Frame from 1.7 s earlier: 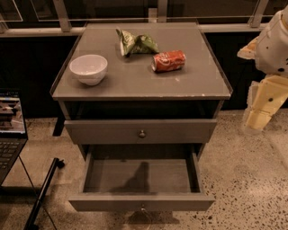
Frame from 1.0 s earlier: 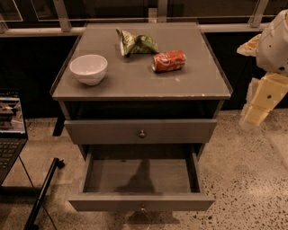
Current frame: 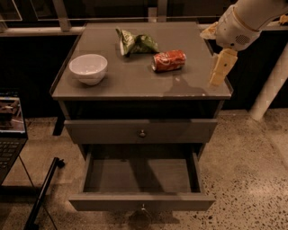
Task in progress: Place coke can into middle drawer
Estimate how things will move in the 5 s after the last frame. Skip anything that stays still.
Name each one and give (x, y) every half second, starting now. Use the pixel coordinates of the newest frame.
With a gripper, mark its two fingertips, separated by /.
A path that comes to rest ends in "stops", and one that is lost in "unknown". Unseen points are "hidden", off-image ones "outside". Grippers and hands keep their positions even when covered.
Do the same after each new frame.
robot gripper: (213, 87)/(201, 35) (200, 78)/(190, 30) (186, 70)/(179, 25) (186, 71)/(180, 25) (180, 74)/(175, 31) (173, 79)/(167, 39) (169, 77)/(163, 47) (166, 73)/(161, 54) (166, 71)/(162, 54) (163, 72)/(159, 54) (164, 71)/(160, 52)

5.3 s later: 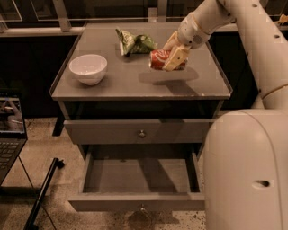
red coke can: (168, 60) (173, 54) (173, 61) (170, 62) (171, 67) (173, 81) (178, 109) (178, 127) (177, 128) (181, 144) (180, 157)
robot gripper: (166, 69)/(162, 50) (170, 64)/(169, 43) (169, 72)/(169, 48) (167, 73)/(166, 49) (166, 79)/(167, 53) (167, 93)/(172, 66) (169, 120)/(178, 95) (168, 137)/(177, 115) (167, 138)/(176, 116) (171, 153)/(181, 135) (172, 164)/(182, 149)

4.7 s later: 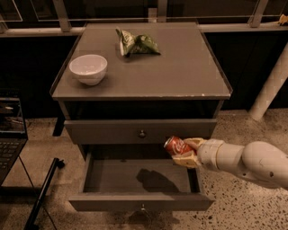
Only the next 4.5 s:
red coke can: (181, 150) (180, 161) (178, 167) (177, 171) (178, 174) (178, 175) (178, 175) (178, 175) (173, 177) (168, 179)
robot gripper: (173, 158)/(183, 141) (172, 167)/(182, 153) (171, 172)/(180, 159) (170, 175)/(179, 164) (170, 177)/(179, 166) (170, 178)/(180, 168) (170, 178)/(180, 168) (170, 178)/(180, 168) (169, 182)/(185, 164) (168, 186)/(190, 161)

